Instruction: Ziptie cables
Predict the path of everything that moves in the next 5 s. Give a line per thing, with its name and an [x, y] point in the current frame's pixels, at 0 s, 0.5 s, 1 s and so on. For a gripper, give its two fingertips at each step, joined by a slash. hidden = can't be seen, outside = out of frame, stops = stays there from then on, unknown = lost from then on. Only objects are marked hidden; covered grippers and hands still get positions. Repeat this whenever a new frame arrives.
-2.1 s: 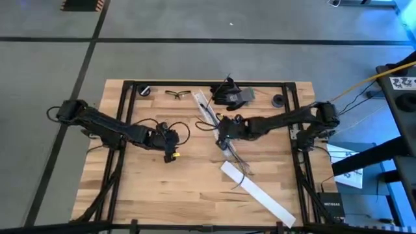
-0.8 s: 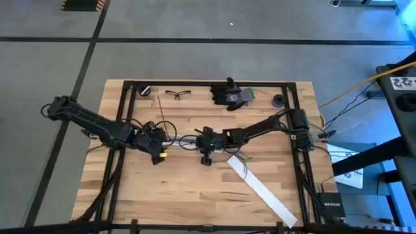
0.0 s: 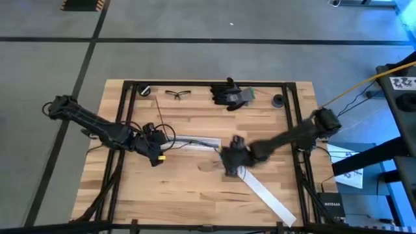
flat white duct cover: [261, 191] [261, 187] [261, 187] [261, 187] [261, 187] [261, 187] [261, 186] [261, 185] [261, 184] stops
right gripper: [224, 162]/[230, 153] [235, 162]/[242, 155] [237, 157]/[241, 150] [238, 155]/[241, 148] [239, 158]/[244, 151] [237, 159]/[243, 152] [233, 160]/[240, 152] [231, 160]/[239, 152] [232, 160]/[239, 152] stops

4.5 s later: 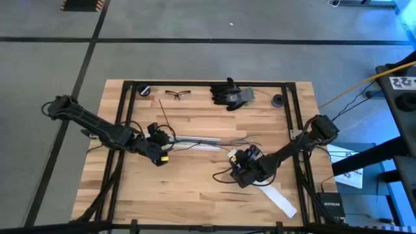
left gripper: [165, 147]/[166, 136] [167, 146]/[167, 136] [169, 145]/[169, 137] [172, 145]/[171, 138] [176, 146]/[175, 140] [176, 146]/[175, 140] [176, 146]/[175, 140] [176, 146]/[176, 140] stops
right gripper: [232, 160]/[239, 153] [233, 158]/[240, 150] [235, 155]/[241, 148] [235, 154]/[241, 146] [232, 154]/[237, 147] [232, 154]/[237, 147] [231, 154]/[236, 147] [237, 162]/[244, 153] [235, 171]/[246, 158] [231, 169]/[242, 156] [230, 168]/[239, 157]

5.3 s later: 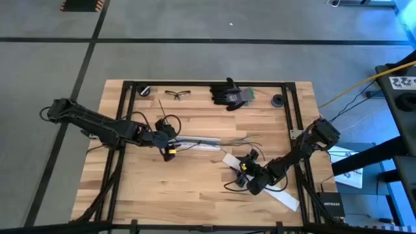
white slotted cable duct: [181, 142] [181, 142] [181, 142] [181, 142] [181, 142] [181, 142] [180, 142] [178, 141] [176, 140] stops
flat white duct cover: [261, 182] [261, 181] [261, 181] [261, 179] [261, 175] [258, 167] [257, 163] stops
left gripper: [180, 146]/[178, 138] [187, 144]/[184, 133] [198, 140]/[202, 127] [199, 145]/[202, 132] [200, 149]/[202, 136] [203, 150]/[205, 137] [206, 151]/[209, 138] [204, 151]/[207, 139] [202, 151]/[205, 140] stops
right gripper: [231, 168]/[238, 157] [231, 167]/[237, 157] [231, 167]/[237, 157] [231, 165]/[238, 155] [231, 162]/[237, 151] [230, 154]/[236, 143] [229, 150]/[235, 139] stops

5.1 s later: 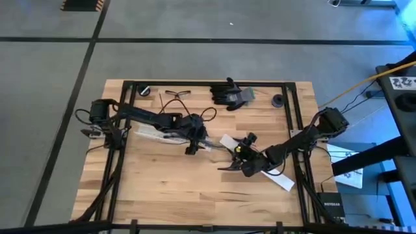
flat white duct cover: [257, 163] [254, 165] [251, 162] [249, 159] [248, 160] [248, 159] [247, 158] [245, 156] [250, 156] stops
right gripper: [229, 150]/[235, 139] [225, 155]/[230, 143] [221, 155]/[226, 143] [220, 154]/[223, 142] stops

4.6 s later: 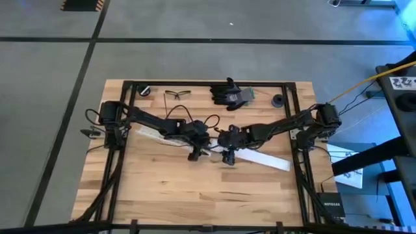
white slotted cable duct: [176, 140] [176, 140] [176, 140] [175, 140] [175, 140] [174, 140] [174, 140] [174, 139] [175, 136] [172, 145] [168, 158]
left gripper: [203, 153]/[207, 142] [203, 153]/[207, 143] [203, 153]/[207, 143] [203, 153]/[206, 142] [203, 152]/[206, 142] [202, 152]/[206, 141] [200, 150]/[206, 140] [195, 148]/[199, 138] [197, 147]/[201, 138] [197, 148]/[201, 138] [198, 152]/[200, 140]

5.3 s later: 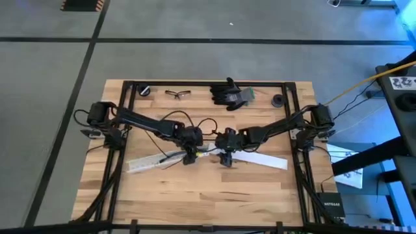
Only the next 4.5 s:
flat white duct cover: [247, 156] [247, 156] [247, 156] [245, 155] [242, 156] [239, 157] [234, 155] stops
right gripper: [216, 155]/[219, 143] [217, 155]/[219, 144] [217, 156]/[219, 145] [217, 157]/[218, 146] [214, 158]/[215, 147] [210, 160]/[211, 149] [205, 159]/[206, 148] stops

